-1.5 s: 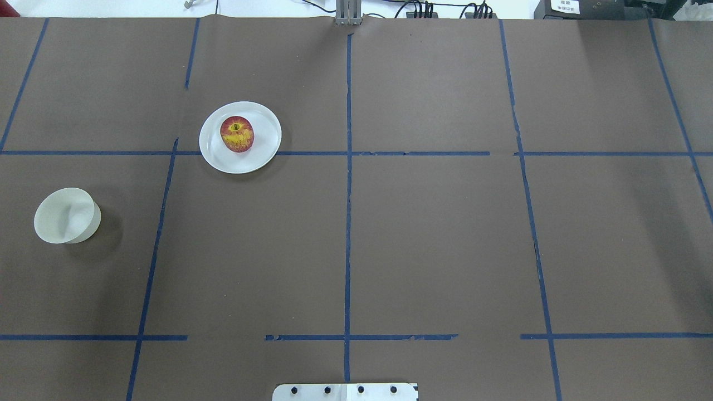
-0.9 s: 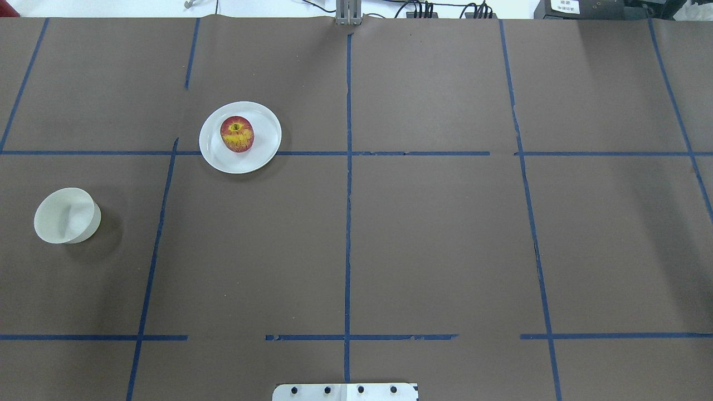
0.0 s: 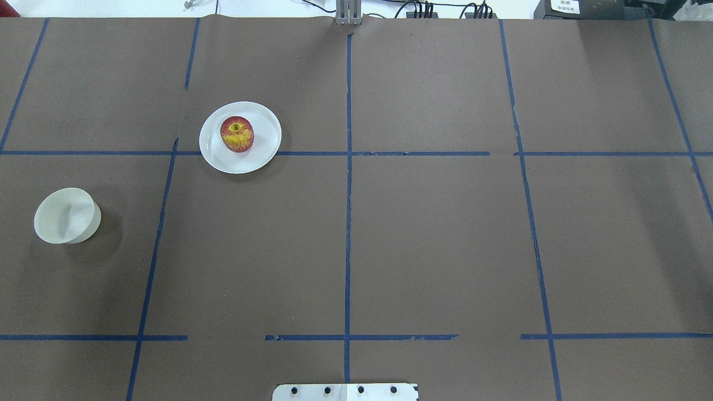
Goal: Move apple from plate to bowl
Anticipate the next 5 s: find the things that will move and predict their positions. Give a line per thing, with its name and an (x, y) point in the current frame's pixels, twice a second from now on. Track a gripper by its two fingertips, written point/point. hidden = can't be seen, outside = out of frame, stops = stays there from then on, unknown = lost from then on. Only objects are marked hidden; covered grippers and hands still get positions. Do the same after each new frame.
red and yellow apple: (237, 134) (237, 134) (237, 134) (237, 134) (237, 134) (237, 134) (237, 134) (237, 134) (237, 134) (232, 131) (187, 125)
robot's left gripper: outside outside (26, 107)/(67, 102) (79, 96)/(120, 90) (125, 95)/(164, 86) (167, 115)/(206, 104) (201, 109)/(239, 100) (214, 126)/(252, 120) (219, 136)/(256, 131) (223, 137)/(251, 134) (169, 108)/(202, 106)

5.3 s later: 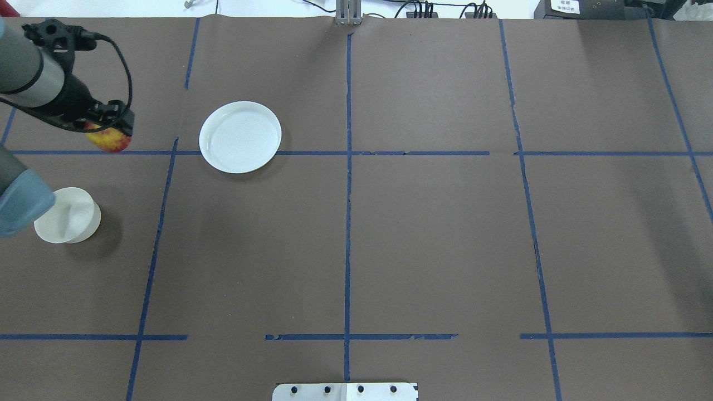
red and yellow apple: (108, 134) (44, 183) (48, 197) (57, 208) (65, 217) stops
robot's left gripper: (106, 125)/(141, 127) (32, 180)/(66, 182) (28, 196)/(61, 196) (49, 210)/(80, 209) (54, 216)/(85, 215) (41, 219)/(81, 218) outside/(9, 186) outside outside outside outside

